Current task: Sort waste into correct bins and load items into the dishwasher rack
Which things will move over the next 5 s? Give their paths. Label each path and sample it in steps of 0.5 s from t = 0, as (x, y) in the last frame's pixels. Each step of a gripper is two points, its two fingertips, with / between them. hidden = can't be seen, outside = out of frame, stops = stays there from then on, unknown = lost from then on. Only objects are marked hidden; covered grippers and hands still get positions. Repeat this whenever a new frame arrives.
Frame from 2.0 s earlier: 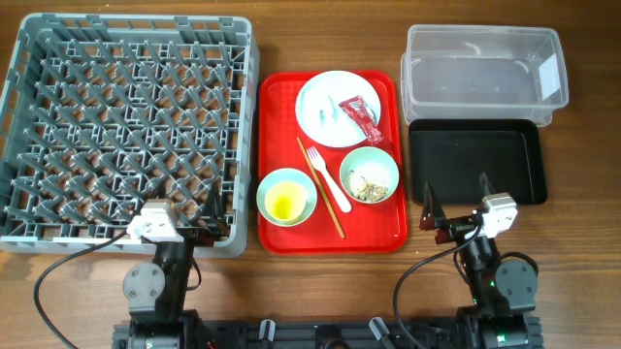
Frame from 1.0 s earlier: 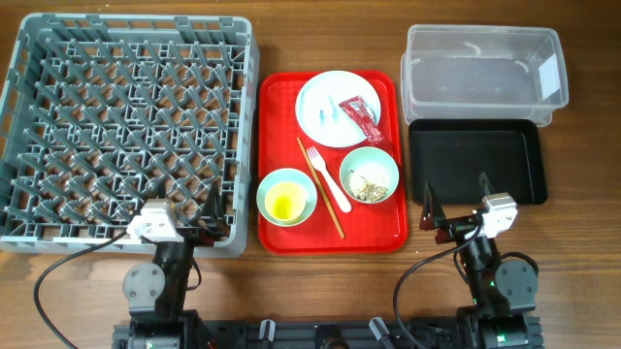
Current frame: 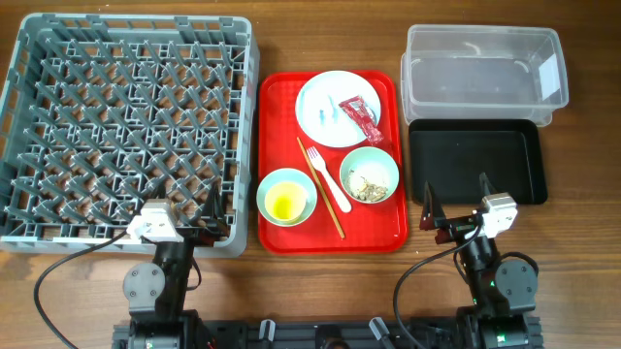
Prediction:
red wrapper: (362, 120) (362, 120) (362, 120) (362, 120) (362, 120) (362, 120) (358, 121) (434, 50) hidden (440, 68) (440, 68)
robot's left gripper: (164, 185)/(214, 185) (164, 185)/(213, 185) (159, 182)/(208, 175) (159, 177)/(209, 164) stops
robot's right gripper: (428, 182)/(479, 174) (428, 182)/(479, 174) (431, 171)/(481, 168) (410, 129)/(458, 123) (358, 64)/(407, 51) (335, 101)/(372, 92) (351, 120)/(360, 119) (447, 36)/(448, 36) (391, 20)/(433, 37) (311, 79)/(351, 75) (317, 109)/(338, 108)

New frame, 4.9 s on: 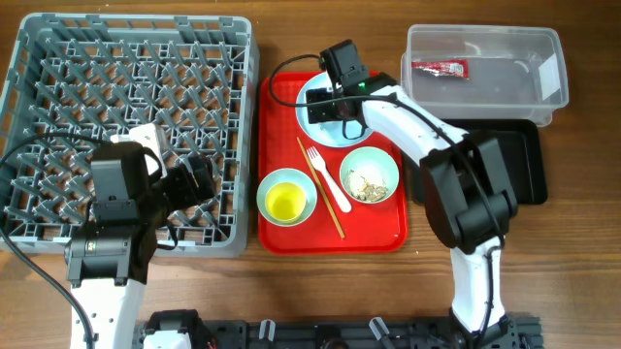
crumpled white napkin: (320, 108) (333, 85) (439, 81) hidden (428, 80) stops
green bowl: (369, 174) (369, 174) (369, 174) (369, 174) (369, 174) (369, 174) (373, 176) (388, 174) (433, 150) (453, 136) (466, 124)
rice and food scraps: (369, 184) (369, 184) (369, 184) (369, 184) (369, 184) (369, 184) (373, 186) (388, 183) (438, 158) (449, 156) (449, 160)
robot's right gripper: (312, 108)/(342, 105) (342, 93)/(343, 93) (448, 38)/(486, 55) (383, 122)/(422, 127) (326, 161)/(356, 161) (334, 164)/(346, 167) (346, 176)/(351, 177) (351, 165)/(351, 165) (420, 126)/(421, 126) (443, 124)/(443, 124) (479, 107)/(479, 107)

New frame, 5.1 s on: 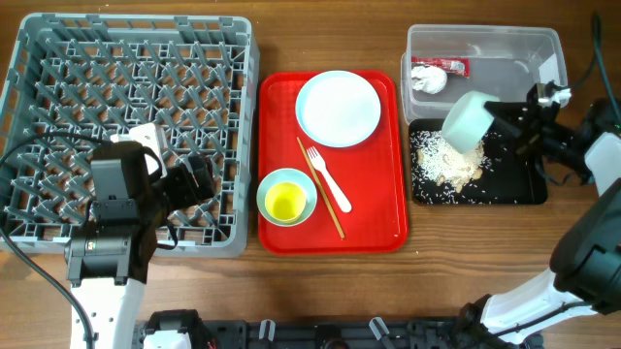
green bowl: (469, 121) (468, 137) (442, 126) (376, 74) (333, 112) (331, 117) stops
yellow cup: (285, 201) (285, 201) (285, 201) (285, 201) (285, 201) (285, 201) (288, 200) (310, 168) (329, 127) (309, 139) (298, 137)
robot's left gripper: (159, 175)/(209, 163) (159, 175)/(209, 163) (159, 175)/(209, 163) (159, 175)/(209, 163) (159, 175)/(209, 163) (159, 175)/(209, 163) (159, 176)/(209, 163) (168, 174)/(216, 163) (257, 131)/(275, 144) (290, 123)/(297, 148) (307, 133)/(310, 152)
robot's right gripper: (486, 106)/(485, 106) (484, 116)/(484, 116) (472, 133)/(472, 133) (359, 90)/(359, 90) (317, 130)/(318, 130) (310, 137)/(331, 131) (297, 201)/(310, 198) (319, 162)/(320, 162) (333, 136)/(334, 136) (317, 143)/(317, 143) (314, 137)/(314, 137)

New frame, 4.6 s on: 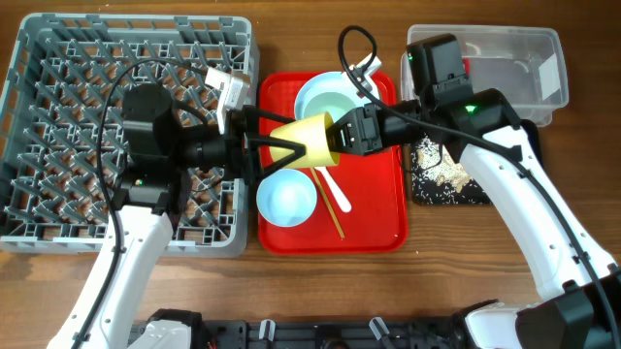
yellow cup: (305, 142) (297, 136) (289, 131) (280, 125) (233, 149) (186, 174) (156, 190) stops
light blue bowl: (286, 198) (286, 198) (286, 198) (286, 198) (286, 198) (286, 198) (286, 198) (286, 198) (286, 197) (286, 195) (255, 157)
robot's left gripper: (297, 125)/(302, 150) (307, 133)/(310, 151) (307, 136)/(309, 151) (279, 132)/(283, 139) (196, 156)/(215, 148) (130, 187)/(156, 174) (132, 203)/(177, 180) (218, 141)/(268, 139) (305, 194)/(333, 204) (317, 207)/(317, 207) (303, 158)/(303, 158)
robot's right gripper: (316, 144)/(316, 144) (314, 137)/(314, 137) (314, 138)/(314, 138) (312, 133)/(320, 134) (361, 144)/(378, 146) (408, 147)/(428, 150) (409, 150)/(429, 152) (439, 137)/(487, 156) (448, 137)/(494, 161) stops

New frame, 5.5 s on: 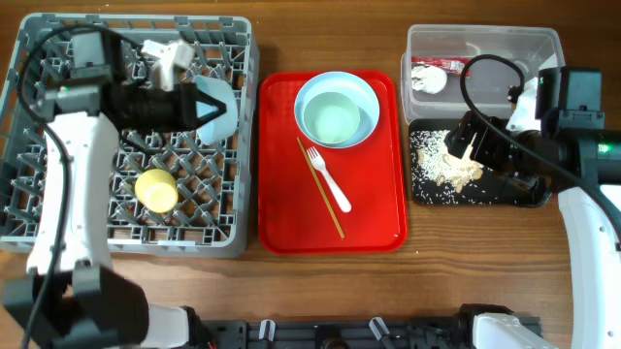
green bowl: (331, 117) (331, 117) (331, 117) (331, 117) (331, 117) (331, 117) (331, 117) (325, 109) (216, 54) (199, 70) (182, 91)
light blue bowl: (215, 110) (196, 115) (181, 134) (176, 145) hidden (176, 145) stops
robot's left gripper: (226, 108)/(226, 108) (199, 112)/(199, 112) (140, 158)/(162, 131) (212, 108)/(246, 109) (286, 67)/(336, 76) (332, 106)/(368, 116) (348, 131)/(350, 132) (343, 115)/(343, 115) (236, 43)/(236, 43) (202, 57)/(202, 57) (135, 96)/(134, 64)
robot's right gripper: (447, 139)/(494, 162) (447, 139)/(494, 162) (447, 139)/(494, 162) (451, 141)/(499, 166) (462, 145)/(510, 173) stops

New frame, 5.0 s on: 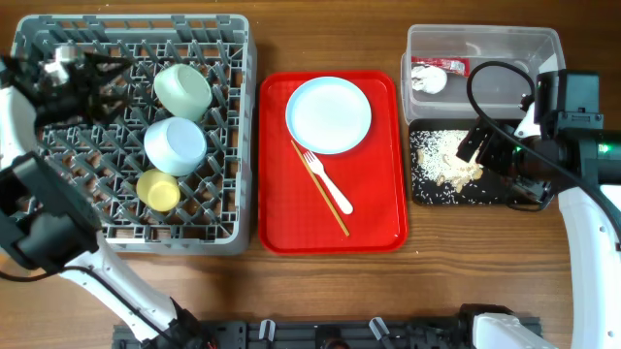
wooden chopstick: (320, 188) (320, 188) (320, 188) (320, 188) (320, 188) (320, 188) (310, 191) (296, 196) hidden hidden hidden
robot's left gripper: (135, 96)/(134, 64) (164, 104)/(200, 79) (238, 149)/(288, 131) (287, 191)/(333, 179) (283, 201)/(323, 189) (282, 199)/(322, 187) (284, 201)/(311, 193) (296, 196)/(296, 196) (250, 126)/(250, 126) (202, 122)/(232, 122) (287, 154)/(321, 148)

